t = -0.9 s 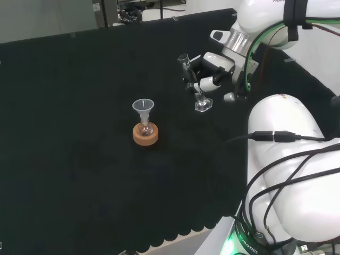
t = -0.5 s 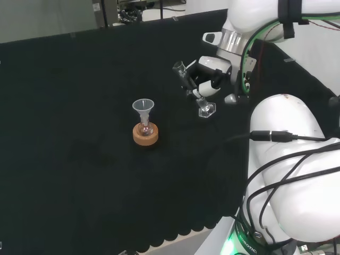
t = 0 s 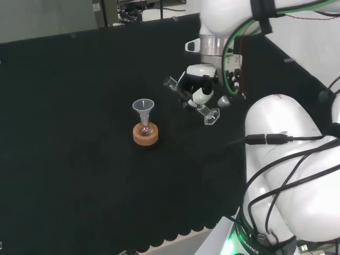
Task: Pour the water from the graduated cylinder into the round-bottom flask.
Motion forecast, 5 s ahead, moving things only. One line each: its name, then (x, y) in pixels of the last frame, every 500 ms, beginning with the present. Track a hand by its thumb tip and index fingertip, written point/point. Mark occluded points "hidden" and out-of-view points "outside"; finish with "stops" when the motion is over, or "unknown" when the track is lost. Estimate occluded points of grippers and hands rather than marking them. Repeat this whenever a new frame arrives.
clear glass graduated cylinder: (191, 100) (187, 100) (183, 100) (180, 101) (179, 101) (179, 99) (181, 97) (182, 97) (183, 96) stops
white and black robot hand: (191, 103)/(180, 90) (186, 104)/(175, 92) (181, 105)/(170, 95) (178, 106)/(167, 97) (176, 107)/(166, 98) (175, 106)/(166, 97) (177, 105)/(167, 96) (177, 104)/(168, 96) (178, 104)/(168, 96) stops

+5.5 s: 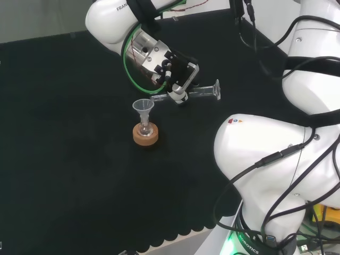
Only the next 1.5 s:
white and black robot hand: (181, 102)/(171, 94) (181, 100)/(171, 91) (181, 98)/(171, 88) (181, 97)/(172, 86)

